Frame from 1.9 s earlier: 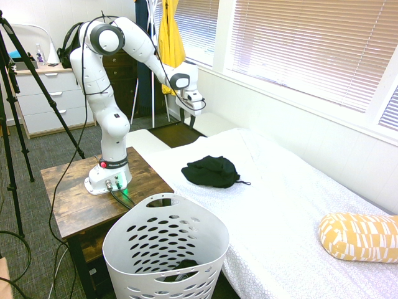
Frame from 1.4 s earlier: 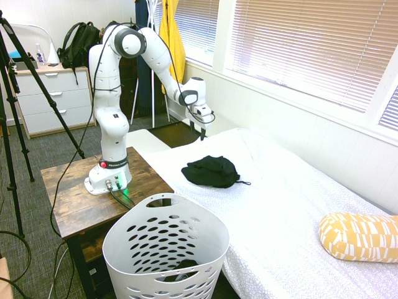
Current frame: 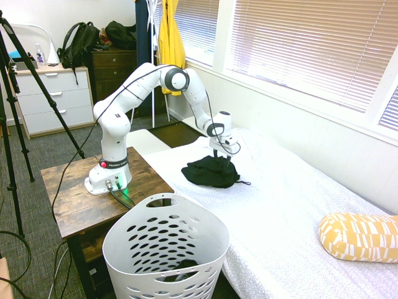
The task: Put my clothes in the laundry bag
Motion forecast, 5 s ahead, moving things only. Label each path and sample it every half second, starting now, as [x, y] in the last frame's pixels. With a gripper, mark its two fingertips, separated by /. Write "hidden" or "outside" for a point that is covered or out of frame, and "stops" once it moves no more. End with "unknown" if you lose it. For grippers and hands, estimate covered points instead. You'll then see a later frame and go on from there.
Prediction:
black shorts: [211, 172] [211, 172] [211, 172] [211, 172] [211, 172] [211, 172] [211, 172] [214, 167] [217, 162] [220, 154] [223, 144]
gripper: [249, 202]/[230, 192] [250, 204]/[231, 195] [246, 208]/[228, 199] [244, 212]/[226, 202] [242, 211]/[229, 204] [238, 210]/[233, 207] [236, 208]/[236, 208] [243, 185]/[243, 185] [243, 155]/[243, 155] [252, 123]/[252, 123] [267, 102]/[267, 102]

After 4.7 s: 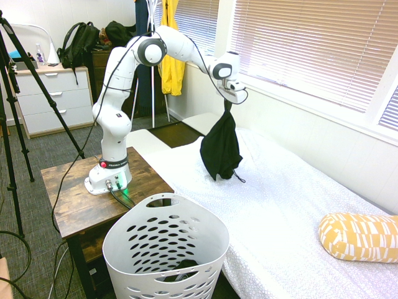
black shorts: [221, 148] [225, 141] [222, 141] [220, 146] [210, 152] [200, 163] [190, 175] [188, 197] [186, 210] [182, 216] [178, 235]
gripper: [258, 110]/[258, 110] [277, 95]/[277, 95] [305, 97]/[305, 97] [334, 106]/[334, 106] [379, 122]/[379, 122] outside outside outside outside outside outside

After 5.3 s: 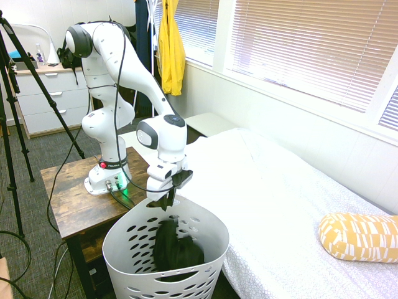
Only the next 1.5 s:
black shorts: [176, 251] [179, 272] stops
gripper: outside outside [272, 196]/[250, 170] [252, 143]/[232, 130]

